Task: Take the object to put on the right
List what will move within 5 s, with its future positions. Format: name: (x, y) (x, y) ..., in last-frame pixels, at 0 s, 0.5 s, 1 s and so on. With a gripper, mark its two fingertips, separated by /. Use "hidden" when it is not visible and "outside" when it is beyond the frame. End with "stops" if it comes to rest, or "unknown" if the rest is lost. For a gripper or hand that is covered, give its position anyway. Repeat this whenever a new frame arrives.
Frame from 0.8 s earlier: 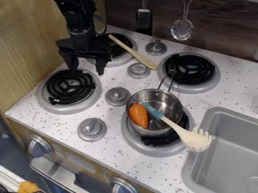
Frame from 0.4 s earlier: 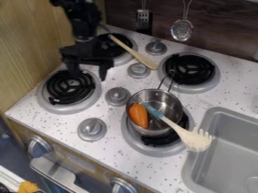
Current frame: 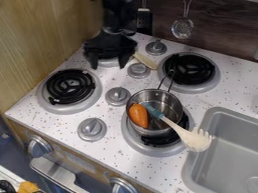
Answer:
wooden spoon: (134, 53) (134, 53) (134, 53) (134, 53) (135, 52) (136, 52) (137, 53) (137, 53) (137, 55) (127, 56) (110, 56)
black robot gripper: (94, 69)/(122, 68) (106, 64)/(131, 61) (117, 60)/(140, 55) (127, 56)/(147, 50) (130, 56)/(149, 50) (129, 63)/(147, 56) (131, 62)/(144, 57) (134, 62)/(141, 58) (135, 63)/(140, 59) (126, 62)/(131, 59) (110, 63)/(115, 60)

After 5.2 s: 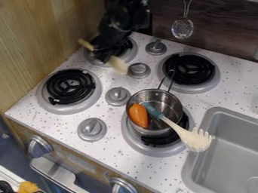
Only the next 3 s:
wooden spoon: (104, 57) (93, 68) (91, 76) (92, 82) (100, 87) (103, 96) (103, 96)
black robot gripper: (103, 63)/(108, 60) (90, 74)/(97, 72) (87, 85)/(94, 86) (87, 91)/(95, 93) (98, 93)/(105, 96) (94, 90)/(110, 94) (91, 77)/(114, 83)

